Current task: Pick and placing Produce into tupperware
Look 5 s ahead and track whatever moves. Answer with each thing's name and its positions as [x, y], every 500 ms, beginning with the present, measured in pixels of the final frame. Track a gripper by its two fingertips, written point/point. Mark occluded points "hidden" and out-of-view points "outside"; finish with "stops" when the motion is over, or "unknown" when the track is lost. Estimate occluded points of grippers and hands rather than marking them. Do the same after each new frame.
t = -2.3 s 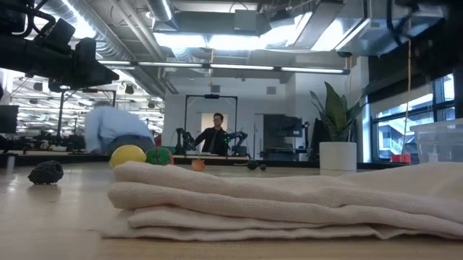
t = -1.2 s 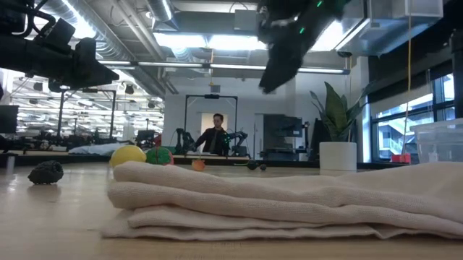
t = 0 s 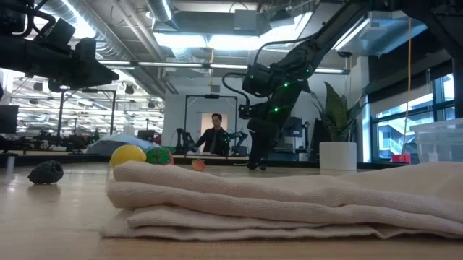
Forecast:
dark cherry with green stem: [252, 165] [251, 164] [251, 163] [263, 126] [323, 57] hidden hidden hidden hidden hidden hidden
robot's right gripper: [250, 162]/[255, 161] [250, 171]/[255, 169] [249, 167]/[251, 167] [258, 135]/[260, 136] [315, 52]/[318, 58] [433, 67]/[440, 70] outside outside [457, 108]/outside [325, 49]/[338, 71] [266, 118]/[281, 125]

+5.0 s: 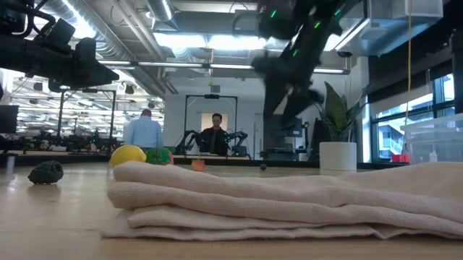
small dark blueberry: [263, 167] [263, 167] [263, 167] [263, 167] [263, 162] [297, 121] [380, 62] hidden hidden hidden hidden
robot's right gripper: [266, 118]/[281, 125] [253, 156]/[268, 158] [257, 163]/[273, 164] [257, 170]/[271, 170] [262, 170]/[266, 170] [276, 125]/[279, 127] [390, 56]/[393, 58] [462, 93]/outside outside outside [452, 79]/outside

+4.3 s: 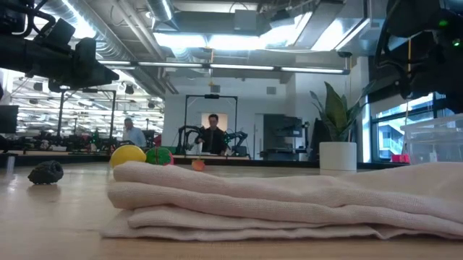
robot's left gripper: [112, 81]/[118, 78] [113, 81]/[119, 78] [115, 80]/[121, 76] [120, 78]/[126, 68] [123, 77]/[127, 63] [124, 76]/[127, 63] [127, 77]/[131, 64] [155, 77]/[162, 67] [184, 106]/[198, 98] [188, 137]/[206, 135] [185, 159]/[204, 158]
robot's right gripper: outside outside [335, 11]/[355, 26] [304, 51]/[323, 60] [280, 89]/[296, 98] [269, 86]/[278, 95] [294, 90]/[302, 101] [309, 63]/[314, 77] [310, 59]/[312, 74] [309, 54]/[311, 70] [307, 39]/[309, 54]

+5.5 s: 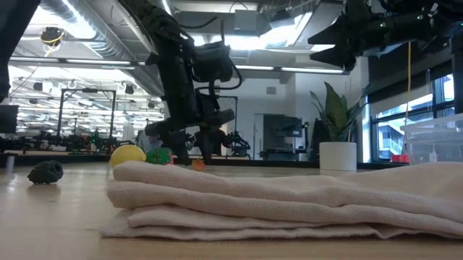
small orange-red strawberry: [198, 165] [198, 165] [198, 165] [213, 165] [263, 167] stops
robot's left gripper: [189, 166]/[207, 165] [189, 169]/[208, 169] [194, 170]/[203, 170] [212, 168]/[218, 166] [269, 110]/[269, 110] [270, 106]/[272, 105] [240, 13]/[241, 11] outside [154, 31]/[154, 30] [151, 42]/[152, 40] [151, 43]/[152, 40]
robot's right gripper: [308, 42]/[309, 57] [308, 44]/[310, 59] [308, 44]/[310, 59] [309, 44]/[311, 59] [316, 44]/[319, 59] [318, 53]/[321, 66] [296, 46]/[296, 61] [263, 75]/[263, 83] [261, 116]/[261, 118] [269, 158]/[266, 156] [267, 173]/[264, 169]

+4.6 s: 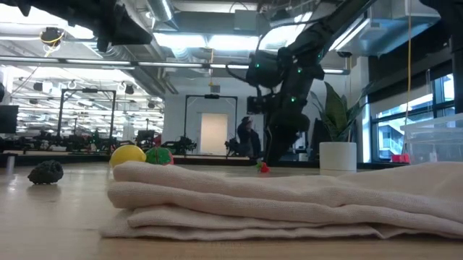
small orange-red strawberry: [263, 168] [263, 168] [264, 146] [265, 110] [338, 79] [393, 61] hidden hidden hidden hidden hidden
robot's left gripper: [151, 42]/[152, 40] [151, 43]/[152, 40] [151, 43]/[152, 41] [151, 43]/[152, 42] [152, 42]/[152, 42] [151, 35]/[152, 34] [150, 36]/[152, 34] [150, 36]/[152, 34] [150, 36]/[152, 34] [151, 30]/[153, 28] [154, 20]/[159, 8]
robot's right gripper: [269, 164]/[266, 162] [265, 172]/[262, 168] [266, 172]/[265, 170] [261, 135]/[260, 136] [325, 49]/[329, 53] [418, 77]/[427, 79] [460, 135]/outside outside outside [382, 57]/[392, 68] [303, 30]/[311, 36]

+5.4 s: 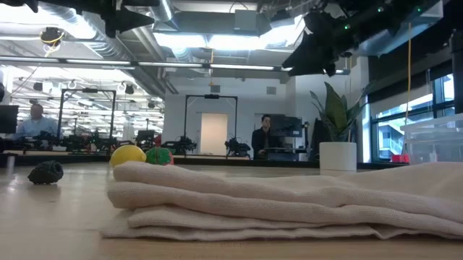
large strawberry with green top: [159, 159] [159, 159] [159, 159] [159, 159] [158, 159] [153, 159] [148, 158] [145, 159] stops
yellow lemon: [128, 159] [128, 159] [128, 159] [128, 159] [127, 159] [120, 159] [114, 160] [103, 159] [97, 158] stops
robot's left gripper: [155, 21]/[160, 5] [157, 24]/[162, 9] [179, 67]/[180, 55] [173, 82]/[172, 75] [168, 117]/[157, 114] [167, 147]/[161, 146] [162, 163]/[157, 163] [159, 169]/[153, 170] [153, 169]/[148, 170] stops
robot's right gripper: [283, 66]/[288, 74] [283, 71]/[288, 76] [284, 73]/[289, 77] [286, 76]/[290, 78] [288, 79]/[292, 81] [291, 86]/[295, 87] [292, 86]/[296, 88] [294, 89]/[297, 90] stops

